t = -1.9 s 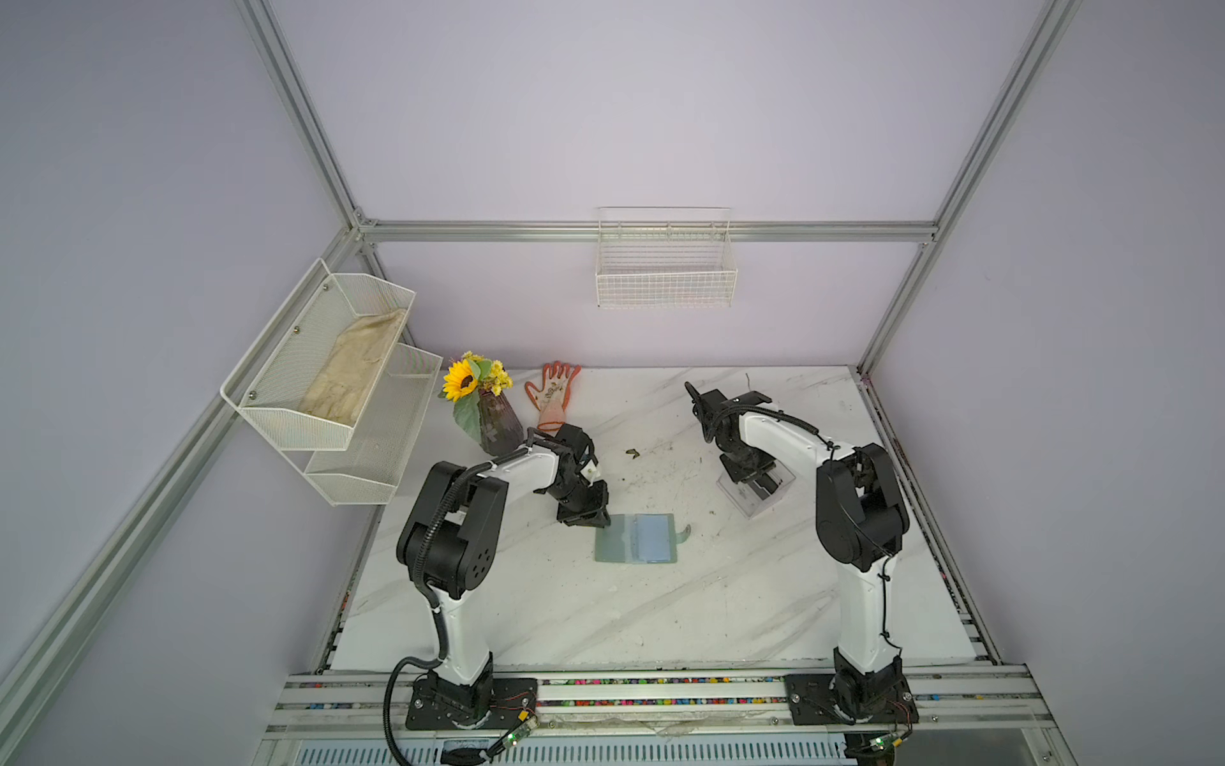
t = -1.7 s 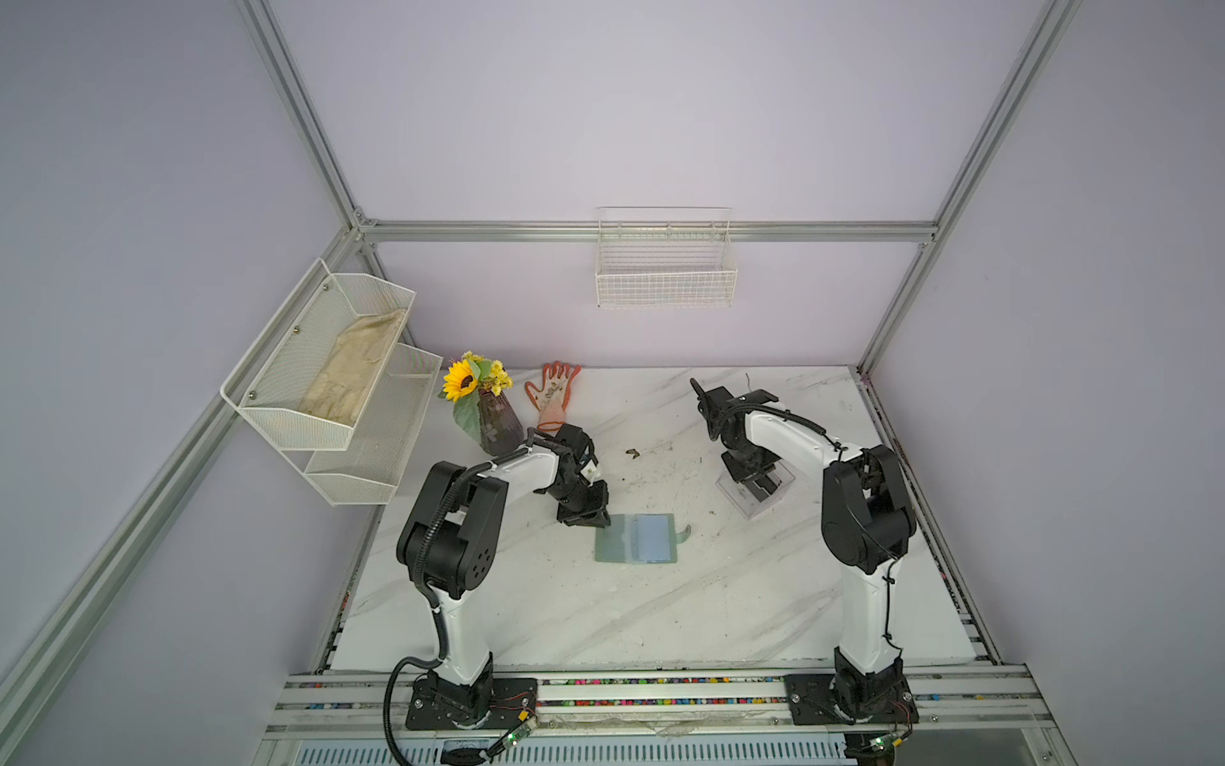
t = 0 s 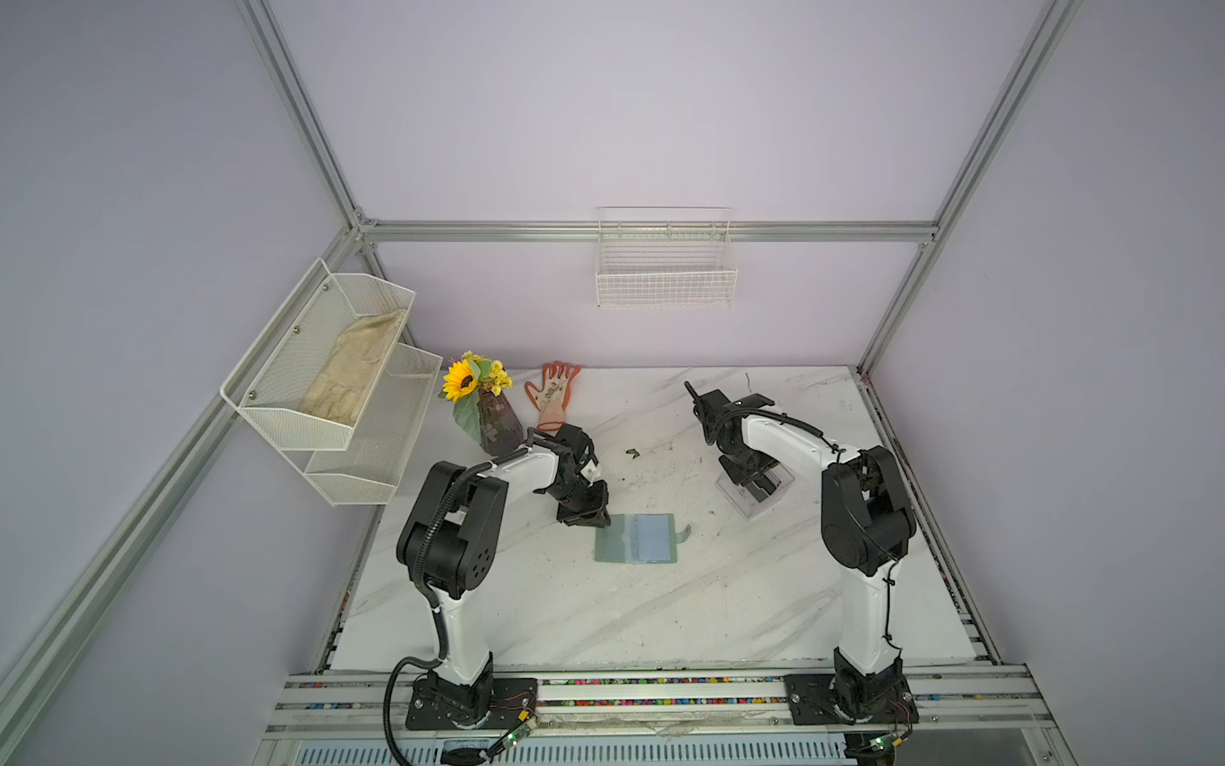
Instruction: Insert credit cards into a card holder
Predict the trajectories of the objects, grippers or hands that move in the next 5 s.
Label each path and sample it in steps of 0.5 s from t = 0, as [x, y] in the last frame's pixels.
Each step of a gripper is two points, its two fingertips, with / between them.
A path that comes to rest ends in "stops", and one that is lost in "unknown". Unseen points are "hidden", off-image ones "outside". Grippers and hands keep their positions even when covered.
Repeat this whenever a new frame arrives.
robot's right gripper: [752, 476]/[768, 465] [756, 482]/[770, 472] [757, 482]/[770, 472] [756, 481]/[765, 475] [755, 481]/[762, 476] [742, 485]/[749, 482] [739, 485]/[756, 478] [737, 480]/[756, 470] [737, 483]/[752, 474] [741, 479]/[749, 474] [746, 484]/[762, 474]

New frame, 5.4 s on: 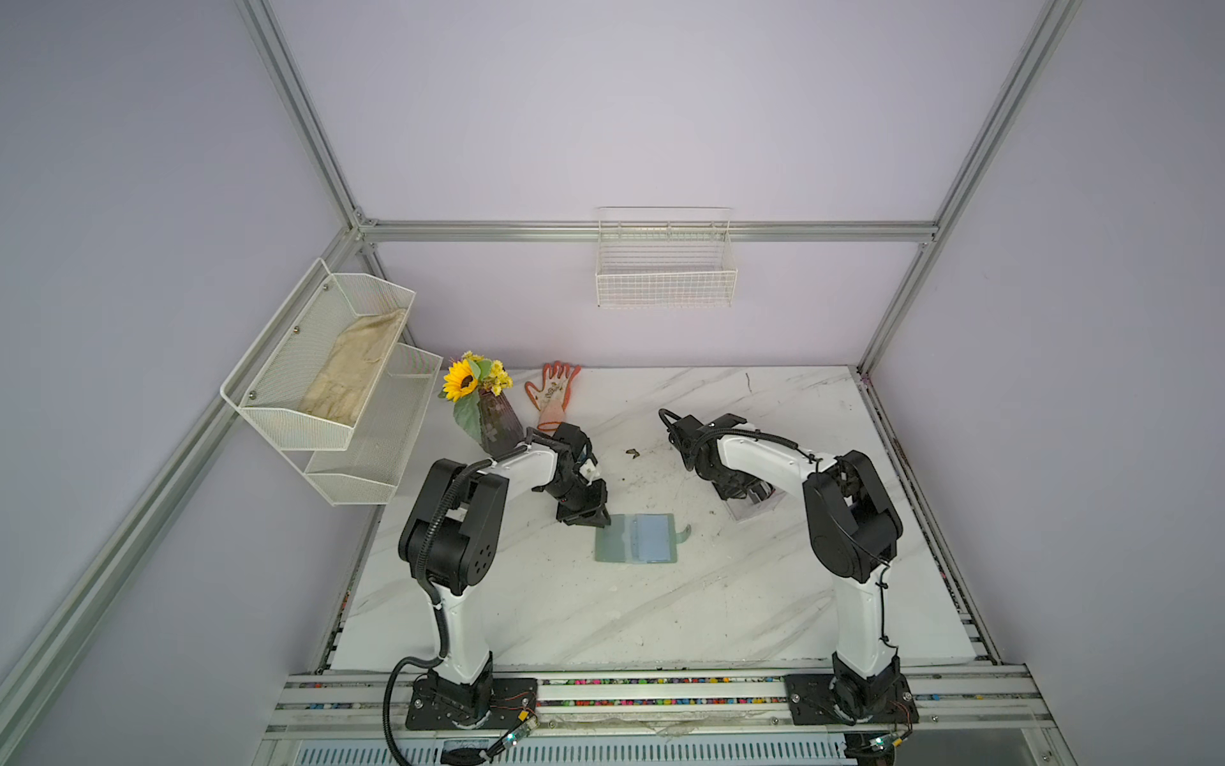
robot's right gripper: [753, 482]/[759, 478] [752, 484]/[763, 477] [753, 486]/[771, 473] [759, 485]/[773, 476] [768, 478]/[769, 478] [765, 479]/[776, 472] [765, 483]/[775, 477] [771, 481]/[774, 479] [763, 487]/[778, 478] stops

